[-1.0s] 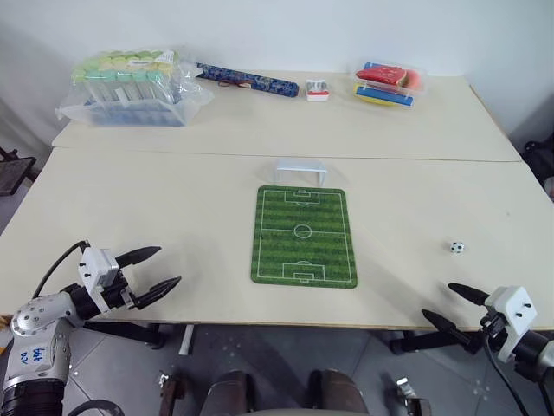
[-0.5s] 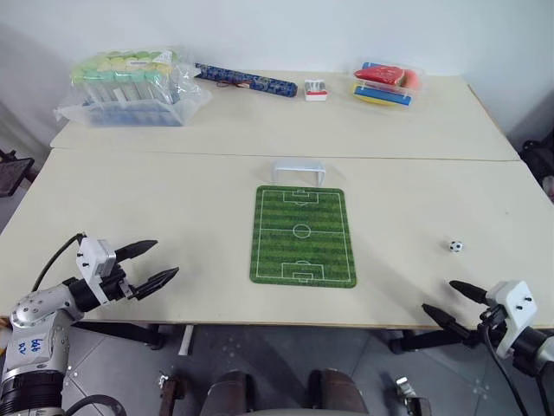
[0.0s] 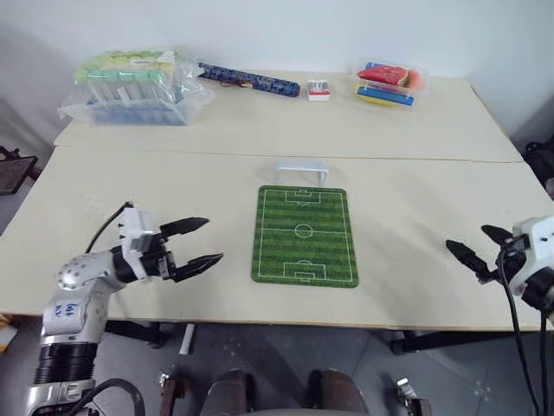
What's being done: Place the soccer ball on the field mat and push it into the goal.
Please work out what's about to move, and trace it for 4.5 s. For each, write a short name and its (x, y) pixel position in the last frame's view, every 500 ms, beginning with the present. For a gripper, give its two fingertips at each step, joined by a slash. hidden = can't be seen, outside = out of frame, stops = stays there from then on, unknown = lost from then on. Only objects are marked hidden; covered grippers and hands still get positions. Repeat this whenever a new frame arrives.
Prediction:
small black-and-white soccer ball: hidden (456, 247) (440, 236) (312, 242) (294, 267) (294, 268) (293, 263) (292, 258) (291, 220) (291, 166)
left gripper: (209, 220)/(223, 254) (238, 216)/(248, 254) (230, 218)/(241, 256) (207, 227)/(218, 263) (195, 244)/(205, 280) (195, 241)/(207, 278) (197, 240)/(209, 276) (199, 238)/(212, 275) (196, 225)/(212, 260) (183, 203)/(206, 232)
right gripper: (481, 227)/(446, 241) (461, 240)/(435, 250) (438, 231)/(427, 239) (306, 235)/(305, 250) (288, 260)/(290, 276) (286, 258)/(288, 283) (286, 259)/(285, 276) (285, 260)/(283, 269) (309, 230)/(305, 237) (364, 186)/(358, 200)

